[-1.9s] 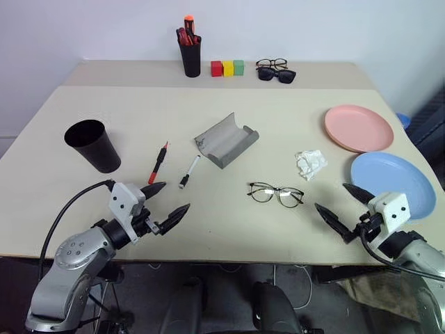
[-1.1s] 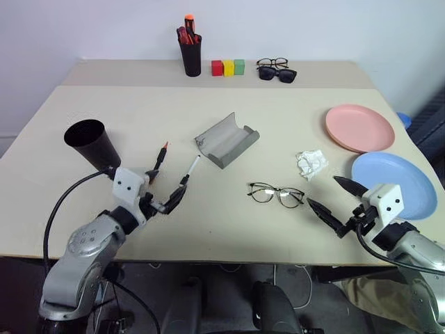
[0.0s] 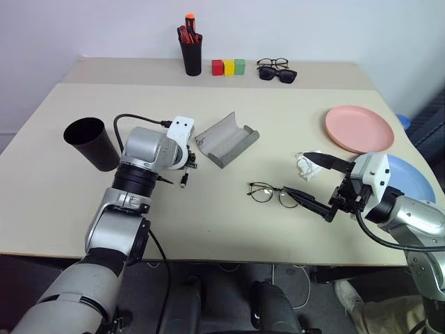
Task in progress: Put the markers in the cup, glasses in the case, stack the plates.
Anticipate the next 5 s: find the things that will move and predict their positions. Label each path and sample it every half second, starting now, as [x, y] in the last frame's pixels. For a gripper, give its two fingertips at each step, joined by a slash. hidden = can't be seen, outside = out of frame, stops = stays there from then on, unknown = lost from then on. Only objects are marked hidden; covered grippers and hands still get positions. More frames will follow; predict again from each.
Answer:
white marker with black cap: [189, 172] [191, 177] [89, 71] [66, 81] [87, 132] [92, 143] [92, 143] hidden hidden hidden [92, 143]
red and black marker: hidden hidden [157, 163] [157, 163] [157, 163] [157, 163] [162, 160] [120, 134] [78, 108] hidden [96, 137]
left gripper: [180, 163]/[193, 166] [192, 169]/[196, 171] [85, 61]/[91, 62] [59, 71]/[65, 71] [99, 110]/[135, 110] [132, 157]/[156, 161] [161, 153]/[166, 154] [118, 130]/[124, 130] [75, 107]/[82, 106] [50, 93]/[74, 92] [161, 105]/[189, 113]
right gripper: [282, 186]/[302, 154] [280, 183]/[299, 149] [259, 173]/[271, 137] [250, 171]/[259, 134] [250, 169]/[261, 134] [252, 168]/[264, 134] [254, 166]/[268, 134] [250, 167]/[263, 134] [246, 168]/[257, 134] [244, 167]/[255, 133] [261, 175]/[275, 144]

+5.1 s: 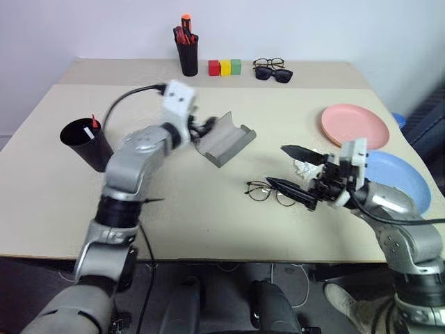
gray glasses case: [225, 141] [225, 141] [213, 152] [198, 167] [218, 184] [243, 176] [234, 170] [233, 170] [236, 174] [238, 179] [241, 185]
thin-framed round eyeglasses: [274, 194] [274, 194] [274, 194] [274, 194] [274, 194] [290, 186] [294, 183] stops
left gripper: [189, 109]/[216, 118] [218, 142]/[234, 154] [207, 159]/[217, 169] [191, 178]/[198, 188] [208, 197]/[215, 207] [236, 187]/[243, 197] [225, 182]/[232, 192] [223, 182]/[229, 192] [222, 181]/[229, 195] [219, 179]/[228, 200] [217, 177]/[227, 205]
right gripper: [265, 177]/[280, 147] [284, 175]/[307, 145] [285, 177]/[308, 148] [285, 178]/[307, 149] [286, 179]/[309, 151] [290, 179]/[315, 154] [318, 218]/[343, 193] [342, 240]/[370, 215] [337, 232]/[366, 208] [322, 213]/[351, 191] [307, 194]/[336, 175]

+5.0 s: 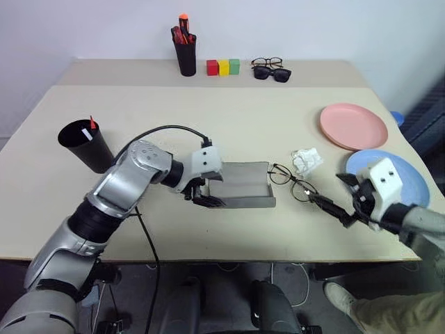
thin-framed round eyeglasses: [293, 183] [293, 183] [289, 182] [289, 182] [289, 182] [289, 182] [288, 180] [279, 138] [250, 155] [245, 176] [242, 188]
blue plate: [390, 184] [390, 184] [383, 178] stops
left gripper: [217, 177]/[227, 205] [191, 180]/[202, 200] [184, 186]/[196, 207] [178, 186]/[188, 209] [174, 184]/[181, 209] [170, 182]/[175, 209] [170, 183]/[175, 210] [174, 182]/[179, 209] [169, 182]/[175, 208] [161, 176]/[169, 200] [156, 145]/[169, 166]
right gripper: [307, 194]/[336, 175] [293, 185]/[307, 165] [283, 182]/[294, 161] [281, 182]/[292, 162] [280, 183]/[291, 163] [279, 184]/[290, 164] [287, 177]/[290, 172] [281, 137]/[284, 133] [252, 153]/[254, 149] [247, 173]/[250, 169] [236, 183]/[252, 163]

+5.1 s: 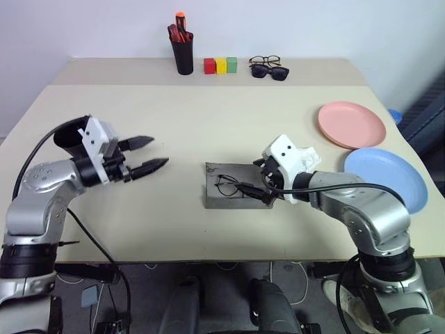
gray glasses case: [241, 185] [241, 185] [241, 185] [245, 187] [244, 192] [241, 206] [238, 221] stops
blue plate: [383, 178] [394, 186] [394, 186] [394, 186] [394, 186] [394, 186] [394, 186] [394, 186] [396, 186] [395, 148] [372, 121]
left gripper: [154, 138]/[169, 159] [212, 125]/[213, 128] [238, 152]/[239, 154] [234, 160]/[235, 163] [238, 157]/[240, 159] [248, 174]/[250, 177] [266, 173]/[268, 176] [274, 162]/[280, 189] [273, 157]/[282, 189] [269, 157]/[279, 188] [253, 160]/[267, 189]
right gripper: [234, 184]/[253, 162] [298, 223]/[322, 199] [317, 237]/[345, 210] [321, 229]/[349, 205] [320, 224]/[349, 201] [328, 219]/[359, 201] [344, 207]/[380, 197] [342, 194]/[371, 188] [361, 189]/[366, 186] [359, 151]/[364, 148] [334, 126]/[349, 120]

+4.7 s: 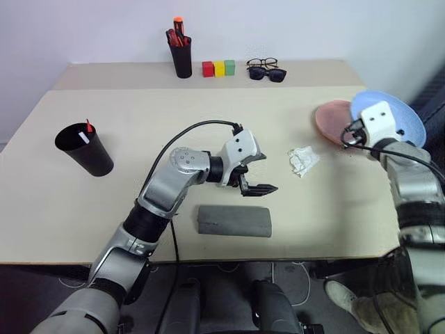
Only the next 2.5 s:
blue plate: [388, 120] [361, 121] [348, 121] stops
crumpled white tissue: [309, 164] [309, 164] [305, 161] [299, 152] [315, 130] [342, 130]
left gripper: [267, 157]/[278, 188] [244, 162]/[259, 190] [228, 164]/[242, 193] [222, 164]/[236, 193] [217, 159]/[234, 186] [205, 149]/[227, 172]
right gripper: [354, 127]/[359, 124] [321, 126]/[342, 118] [300, 150]/[324, 140] [299, 159]/[311, 153] [315, 132]/[326, 128] [339, 116]/[361, 112]

